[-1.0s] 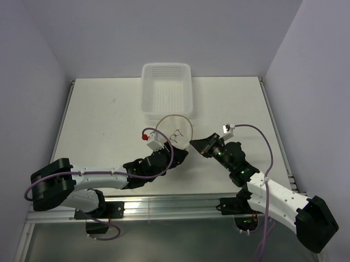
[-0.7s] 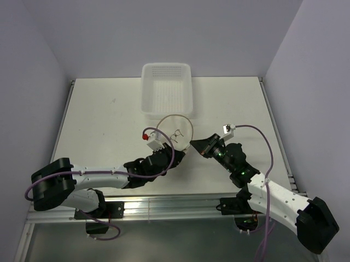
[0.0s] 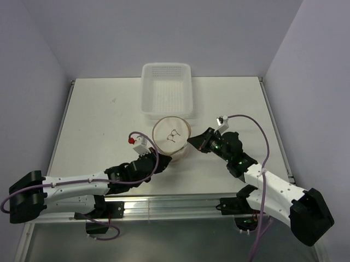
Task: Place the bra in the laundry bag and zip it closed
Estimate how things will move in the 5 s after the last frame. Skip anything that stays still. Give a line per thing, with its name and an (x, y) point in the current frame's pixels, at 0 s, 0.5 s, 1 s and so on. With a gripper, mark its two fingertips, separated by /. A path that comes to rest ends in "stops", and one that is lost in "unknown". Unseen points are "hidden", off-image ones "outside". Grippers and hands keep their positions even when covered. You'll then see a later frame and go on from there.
round white mesh laundry bag: (172, 139) (171, 142) (171, 144) (170, 145) (171, 143) (171, 143) (171, 145) (171, 147) (171, 146) (171, 145) (176, 145)
robot's left gripper: (170, 157)/(170, 157) (164, 158)/(164, 158) (181, 156)/(181, 156) (182, 156)/(182, 156) (164, 156)/(165, 156) (162, 156)/(162, 156) (181, 157)/(181, 157) (182, 158)/(182, 158) (163, 156)/(163, 156) (164, 157)/(164, 157) (184, 159)/(184, 159)
robot's right gripper: (189, 139)/(189, 139) (180, 131)/(183, 132) (183, 145)/(190, 145) (183, 148)/(183, 148) (189, 142)/(189, 142) (181, 136)/(186, 137) (188, 147)/(196, 147) (185, 151)/(185, 151) (188, 146)/(188, 146) (184, 139)/(192, 140) (192, 150)/(201, 150)

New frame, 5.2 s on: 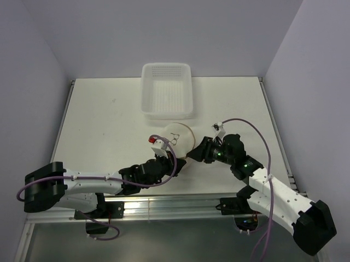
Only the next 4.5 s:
round white mesh laundry bag: (177, 146) (174, 145) (174, 143) (172, 142) (173, 144) (170, 146) (171, 144) (170, 145) (171, 142) (172, 142)
robot's left gripper: (185, 161)/(185, 161) (178, 158)/(178, 159) (157, 155)/(157, 155) (169, 161)/(169, 161) (181, 157)/(181, 157) (179, 158)/(179, 158) (160, 153)/(160, 153) (156, 153)/(159, 153) (144, 139)/(162, 141) (138, 138)/(157, 139)
robot's right gripper: (187, 154)/(192, 154) (184, 151)/(184, 151) (187, 144)/(187, 144) (177, 136)/(186, 136) (187, 145)/(195, 146) (183, 148)/(183, 148) (185, 141)/(185, 141) (182, 142)/(182, 142) (185, 139)/(196, 141) (207, 128)/(221, 130)

